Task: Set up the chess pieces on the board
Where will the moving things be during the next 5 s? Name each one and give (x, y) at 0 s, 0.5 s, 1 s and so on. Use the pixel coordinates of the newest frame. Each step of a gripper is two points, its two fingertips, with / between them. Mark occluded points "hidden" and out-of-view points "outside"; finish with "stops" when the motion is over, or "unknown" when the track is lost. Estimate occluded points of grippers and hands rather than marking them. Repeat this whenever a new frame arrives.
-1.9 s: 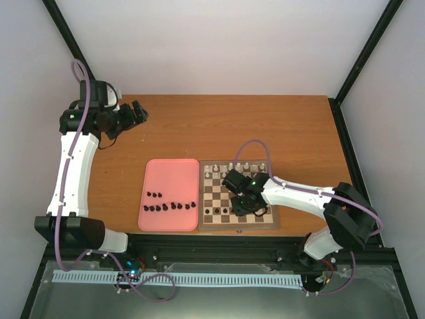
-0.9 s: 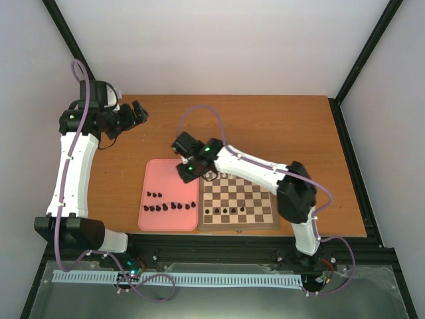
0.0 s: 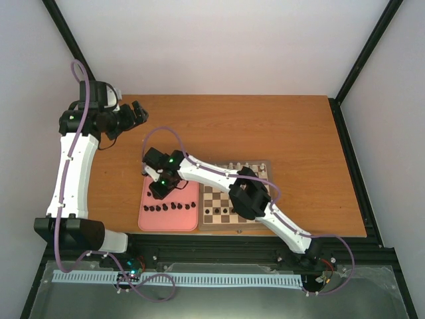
robot's right gripper: (155, 199)/(161, 193) (158, 197)/(163, 193) (160, 195)/(161, 193) (168, 182)/(168, 181) (217, 182)/(218, 181) (246, 191)/(247, 191) (246, 197)/(247, 196) (252, 209)/(253, 209) stops

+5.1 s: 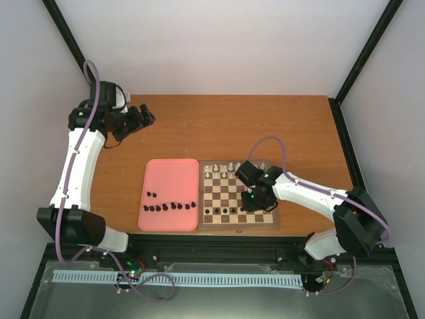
robot's right gripper: (250, 207)/(254, 207) (247, 210)/(250, 209) (248, 210)/(252, 209) (246, 210)/(254, 208) (238, 190)/(247, 188) (173, 176)/(181, 172) (152, 197)/(159, 191) (151, 199)/(158, 194) (153, 196)/(158, 192) (154, 195)/(155, 194) (160, 188)/(161, 187)

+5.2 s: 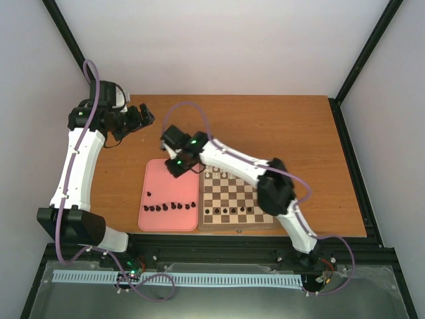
robot's right gripper: (174, 171)/(175, 171) (240, 192)/(241, 191) (257, 208)/(258, 207) (258, 208)/(258, 208) (258, 209)/(260, 209) (257, 209)/(259, 209) (256, 209)/(261, 208) (249, 195)/(259, 194) (193, 167)/(203, 163) (147, 192)/(156, 186) (145, 195)/(153, 190)

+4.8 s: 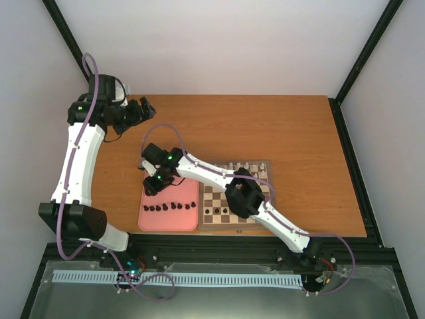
robot's right gripper: (147, 195)/(154, 190) (145, 196)/(151, 192) (148, 194)/(149, 193) (157, 185)/(158, 185) (218, 174)/(219, 173) (261, 202)/(262, 202) (267, 209)/(268, 209) (267, 207)/(267, 207) (267, 207)/(268, 207) (265, 208)/(269, 208) (264, 207)/(273, 208)

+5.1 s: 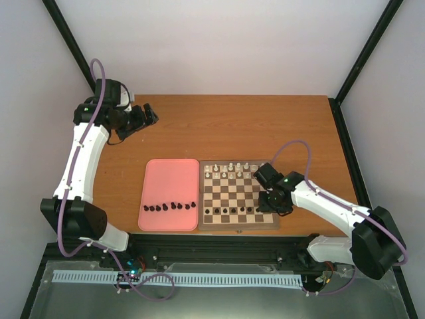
robot's right gripper: (264, 207)/(274, 207) (256, 187)/(266, 187) (195, 180)/(204, 176) (182, 196)/(189, 190) (171, 198)/(177, 192) (177, 205)/(183, 199) (182, 207)/(188, 200) (180, 206)/(186, 199) (185, 206)/(190, 200) (191, 204)/(196, 198) (190, 204)/(195, 199)

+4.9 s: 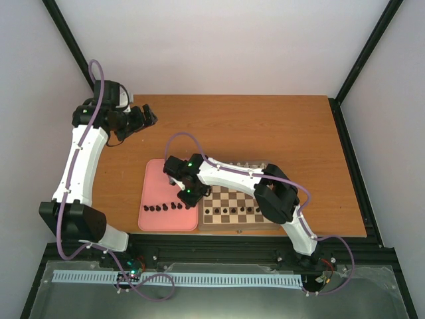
robot's right gripper: (190, 204)/(195, 199) (190, 205)/(194, 200) (191, 205)/(196, 200) (191, 206)/(194, 202) (192, 205)/(193, 204) (188, 194)/(189, 193) (209, 193)/(211, 192) (206, 211)/(207, 210) (206, 219)/(207, 217) stops

